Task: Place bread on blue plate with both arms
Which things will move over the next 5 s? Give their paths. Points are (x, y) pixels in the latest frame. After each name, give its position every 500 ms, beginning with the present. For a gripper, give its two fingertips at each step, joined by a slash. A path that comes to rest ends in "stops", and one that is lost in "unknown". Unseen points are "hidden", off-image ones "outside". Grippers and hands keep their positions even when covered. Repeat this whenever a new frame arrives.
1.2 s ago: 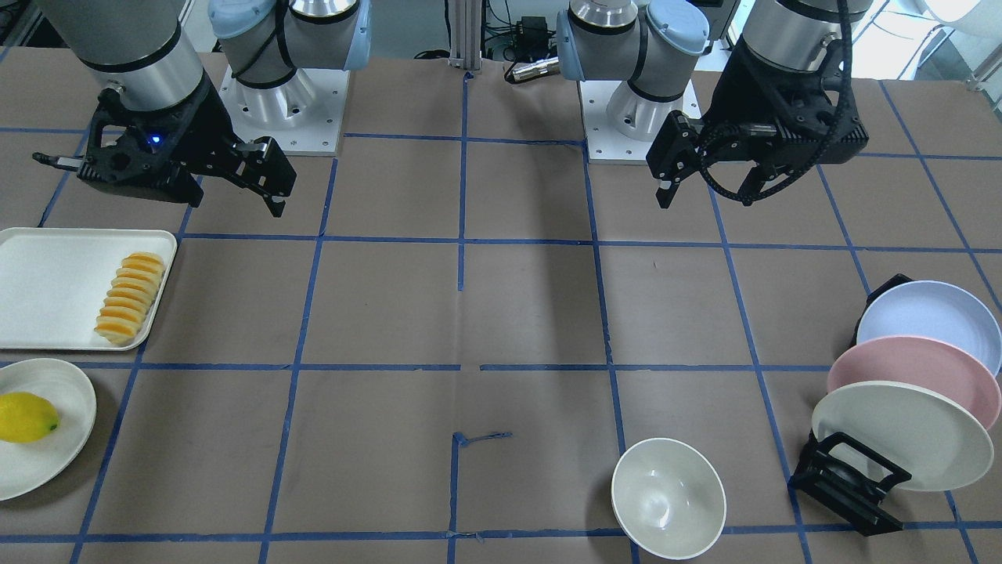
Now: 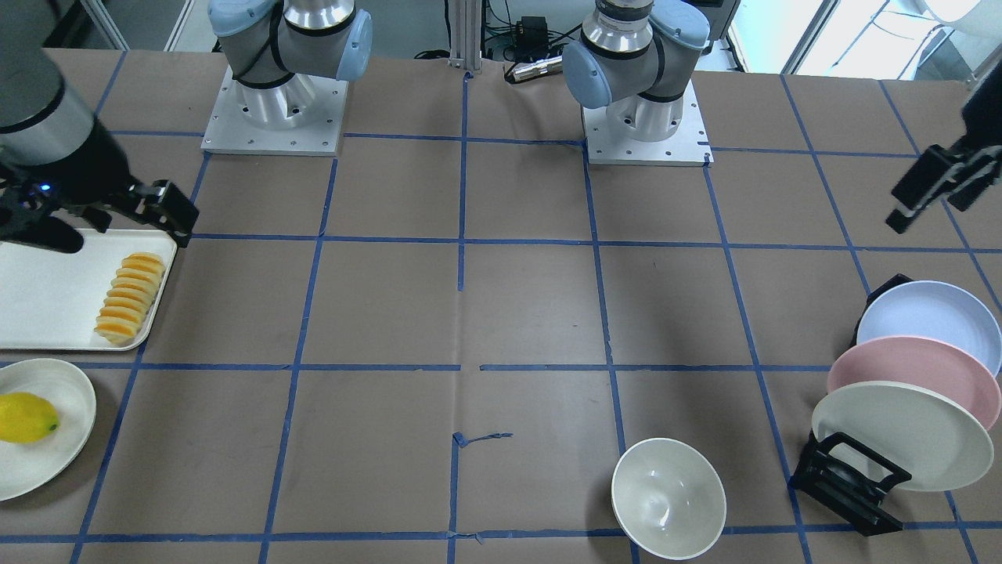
ridged golden bread: (130, 298) (130, 298) (130, 298) (129, 297) (127, 296) (125, 295) (115, 294) (99, 292) (97, 291) (124, 288) (215, 295)
blue plate: (930, 334) (930, 334) (930, 334) (929, 326) (926, 313) (923, 299) (863, 288) (748, 280) (631, 288) (508, 330) (490, 348)
robot's left gripper: (952, 209)/(894, 229) outside/(980, 263) outside/(973, 303) (984, 295)/(953, 321) (973, 301)/(965, 307) (990, 287)/(990, 287) (916, 240)/(916, 240) (809, 246)/(809, 246) (678, 297)/(678, 297) (577, 329)/(577, 329) (526, 344)/(526, 344)
robot's right gripper: (168, 246)/(94, 232) (120, 276)/(52, 265) (133, 294)/(74, 282) (154, 301)/(98, 289) (154, 299)/(99, 287) (152, 292)/(103, 280) (131, 289)/(120, 286) (103, 288)/(94, 286) (108, 278)/(101, 277) (138, 273)/(130, 273) (213, 272)/(205, 271)

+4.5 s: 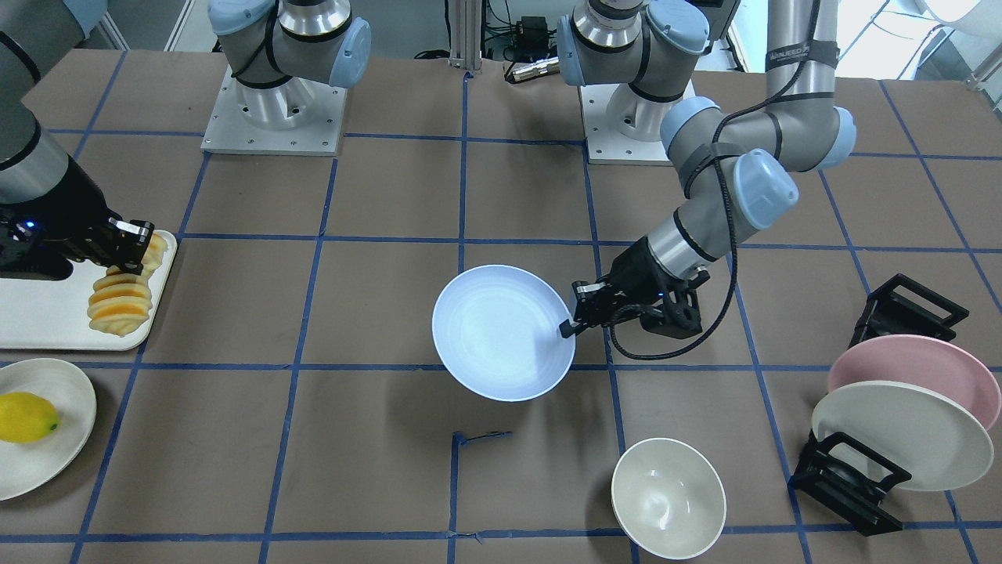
ridged golden bread: (125, 288) (219, 295) (312, 303) (388, 326) (464, 348) (473, 353) stops
blue plate: (503, 332) (490, 348) (478, 363) stops
robot's left gripper: (573, 330)/(573, 330) (526, 344)/(526, 344) (534, 354)/(534, 354) (562, 355)/(527, 360) (607, 330)/(559, 344) (641, 275)/(585, 292) (668, 245)/(604, 256) (709, 271)/(634, 266) (709, 264)/(633, 259) (706, 250)/(630, 245) (708, 239)/(633, 239)
robot's right gripper: (140, 273)/(132, 273) (218, 272)/(210, 271) (317, 285)/(310, 285) (426, 310)/(419, 310) (471, 326)/(465, 327) (487, 339)/(470, 340) (506, 337)/(451, 340) (436, 305)/(372, 303) (306, 259)/(237, 245) (286, 232)/(216, 217) (285, 227)/(214, 212)

